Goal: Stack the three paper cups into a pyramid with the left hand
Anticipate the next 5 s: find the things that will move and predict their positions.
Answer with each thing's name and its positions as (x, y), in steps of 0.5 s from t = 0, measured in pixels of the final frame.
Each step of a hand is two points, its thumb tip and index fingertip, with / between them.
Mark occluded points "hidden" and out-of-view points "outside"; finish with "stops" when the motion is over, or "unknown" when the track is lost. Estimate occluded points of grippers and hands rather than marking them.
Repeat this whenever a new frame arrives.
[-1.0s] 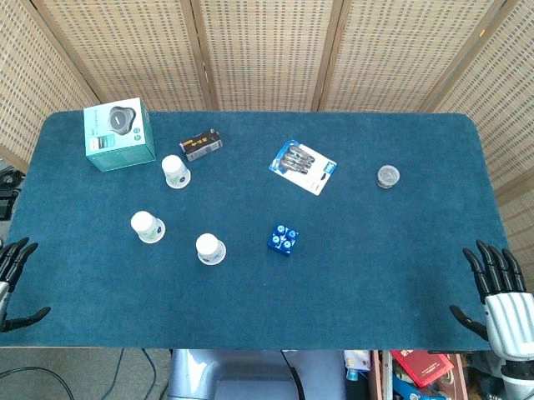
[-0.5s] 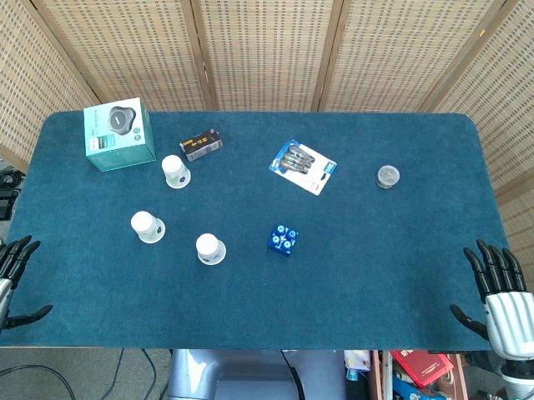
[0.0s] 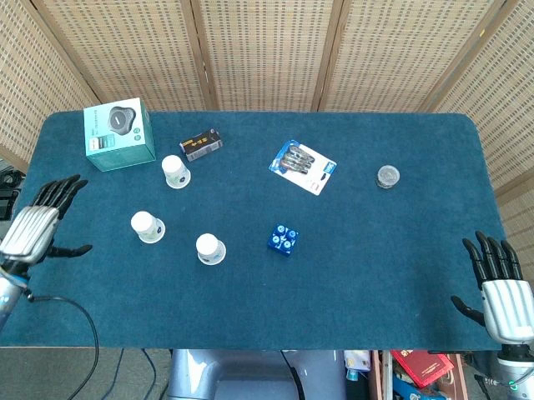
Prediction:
white paper cup: (175, 172) (175, 172) (175, 172) (175, 172) (176, 172) (183, 163) (189, 193) (184, 213) (178, 220) (176, 223) (178, 225)
left robot hand: (92, 247)/(88, 181) (139, 188)/(142, 129) (159, 185)/(164, 132) (174, 187)/(180, 146) (182, 180)/(186, 157) (190, 170)/(191, 149) (192, 199)/(196, 179) (186, 219)/(190, 199) (181, 225)/(184, 206) (178, 229)/(181, 210) (174, 233)/(189, 201)
right robot hand: (452, 298)/(464, 239) (465, 286)/(481, 228) (470, 284)/(486, 226) (475, 282)/(494, 224) (479, 282)/(498, 224) (478, 282)/(498, 225) (475, 284)/(494, 226) (472, 285)/(491, 227) stops

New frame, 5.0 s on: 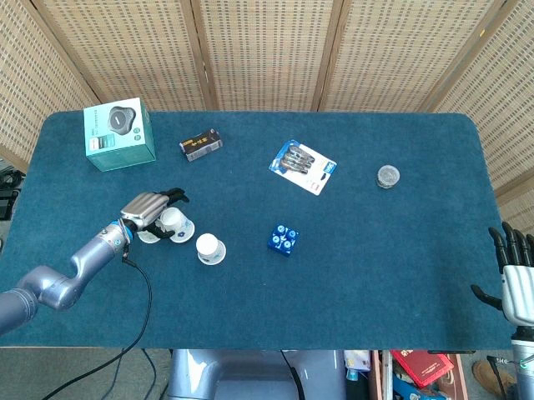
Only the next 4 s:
white paper cup: (210, 249) (210, 249) (210, 249) (210, 249) (210, 246) (200, 228) (158, 215) (149, 217) (154, 216)
left robot hand: (174, 233)/(189, 201) (185, 243)/(208, 201) (194, 253)/(223, 215) (198, 256)/(224, 229) (200, 252)/(218, 232) (189, 235)/(203, 212) (148, 223)/(158, 198) (140, 225)/(149, 200) (144, 225)/(156, 194)

